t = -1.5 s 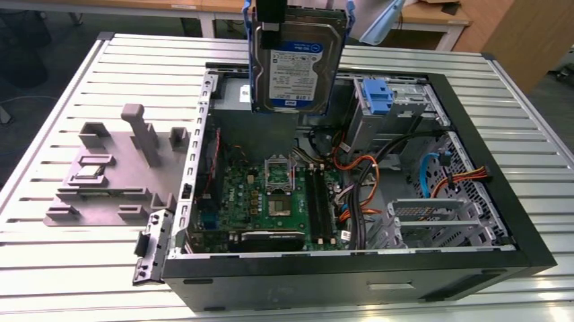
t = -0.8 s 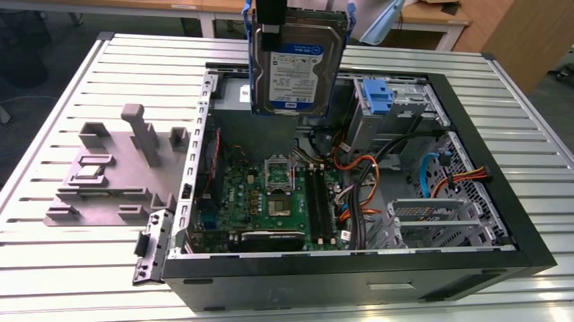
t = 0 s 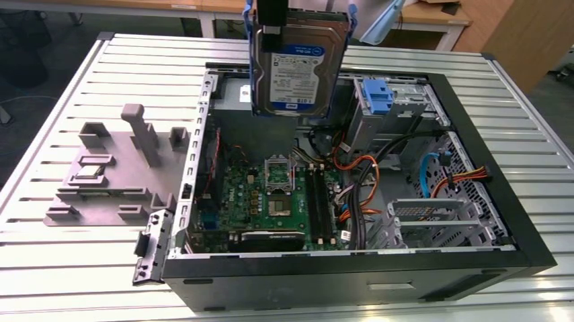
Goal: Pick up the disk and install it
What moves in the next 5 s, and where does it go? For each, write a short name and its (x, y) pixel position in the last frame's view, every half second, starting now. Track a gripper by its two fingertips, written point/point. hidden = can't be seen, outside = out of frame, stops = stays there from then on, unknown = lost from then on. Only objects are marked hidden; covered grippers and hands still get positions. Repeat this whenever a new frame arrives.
hard drive in blue caddy: (297, 63) (297, 63) (298, 64) (300, 65) (307, 66) (308, 68) (309, 72) (310, 76) (310, 80) (312, 82) (317, 83)
gripper: (272, 37)/(271, 51) (273, 38)/(272, 52) (273, 39)/(272, 52) (275, 39)/(274, 52) (282, 40)/(282, 53) (283, 41)/(283, 54) (283, 47)/(283, 61) (284, 52)/(283, 67) (284, 55)/(284, 69) (286, 56)/(286, 70) (290, 57)/(290, 72)

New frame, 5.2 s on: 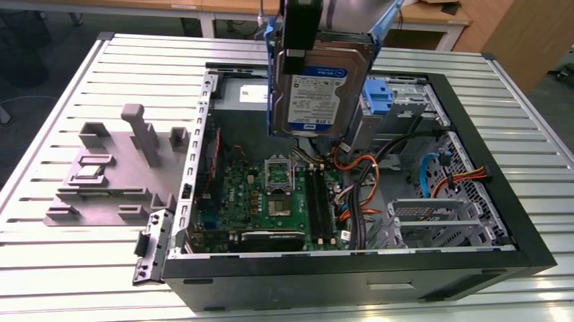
hard drive in blue caddy: (318, 84) (320, 85) (321, 85) (321, 86) (322, 87) (324, 88) (326, 89) (328, 89) (330, 89) (332, 91) (334, 93)
gripper: (292, 58)/(292, 72) (295, 59)/(295, 73) (295, 59)/(295, 73) (295, 59)/(295, 74) (295, 61)/(295, 76) (295, 63)/(295, 78) (297, 63)/(297, 78) (301, 64)/(302, 78) (304, 64)/(305, 79) (307, 64)/(308, 79) (307, 66)/(308, 82)

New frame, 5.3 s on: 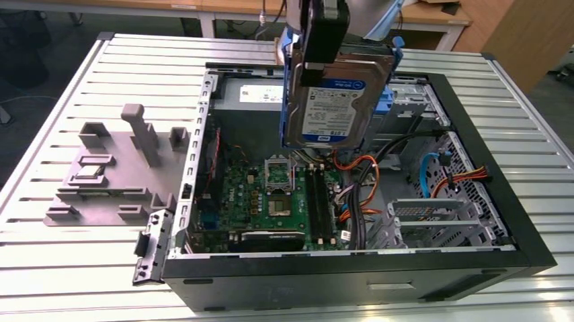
hard drive in blue caddy: (335, 95) (337, 99) (340, 103) (345, 106) (350, 108) (354, 108) (355, 111) (355, 113) stops
gripper: (308, 69)/(309, 85) (309, 74)/(310, 89) (310, 78)/(311, 94) (317, 80)/(318, 96) (323, 81)/(325, 97) (325, 81)/(327, 98) (326, 85)/(328, 102) (326, 88)/(329, 105) (326, 89)/(329, 105) (326, 88)/(329, 104) (327, 84)/(330, 101)

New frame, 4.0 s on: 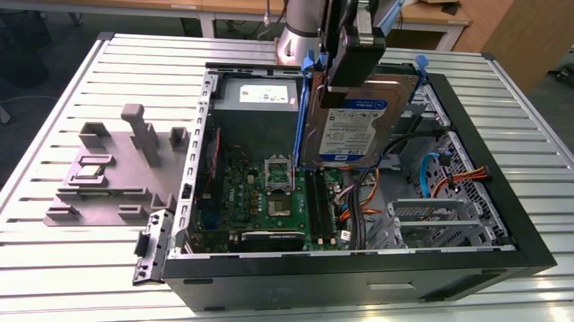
hard drive in blue caddy: (355, 115) (356, 115) (357, 116) (358, 117) (359, 117) (361, 123) (364, 129) (369, 131) (374, 132) (380, 133) (386, 138)
gripper: (326, 89)/(329, 105) (326, 88)/(329, 104) (327, 84)/(330, 101) (328, 86)/(331, 103) (329, 91)/(332, 109) (330, 98)/(334, 117) (331, 103)/(334, 121) (336, 103)/(340, 122) (343, 104)/(347, 123) (350, 105)/(354, 124) (353, 112)/(358, 132)

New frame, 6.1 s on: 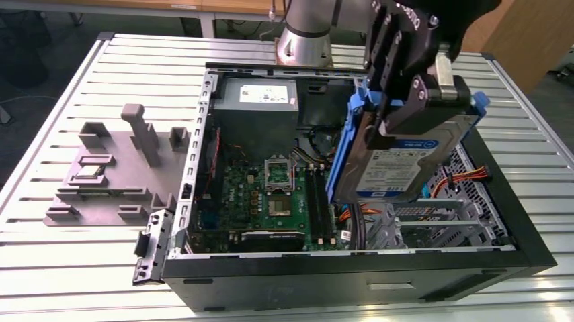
hard drive in blue caddy: (400, 151) (411, 154) (422, 155) (430, 157) (438, 158) (445, 159) (452, 160) (458, 161) (465, 163) (471, 164) (473, 166)
gripper: (370, 124)/(376, 145) (380, 126)/(386, 147) (390, 128)/(397, 149) (400, 130)/(408, 150) (410, 131)/(418, 152) (417, 132)/(425, 153) (423, 133)/(432, 154) (430, 135)/(439, 155) (438, 136)/(447, 157) (444, 138)/(455, 158) (448, 140)/(459, 160)

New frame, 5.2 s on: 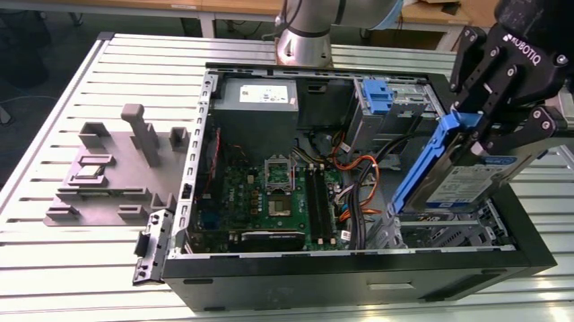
gripper: (449, 141)/(459, 161) (450, 142)/(460, 162) (450, 144)/(460, 164) (448, 147)/(458, 167) (448, 148)/(457, 168) (448, 149)/(457, 168) (447, 149)/(457, 169) stops

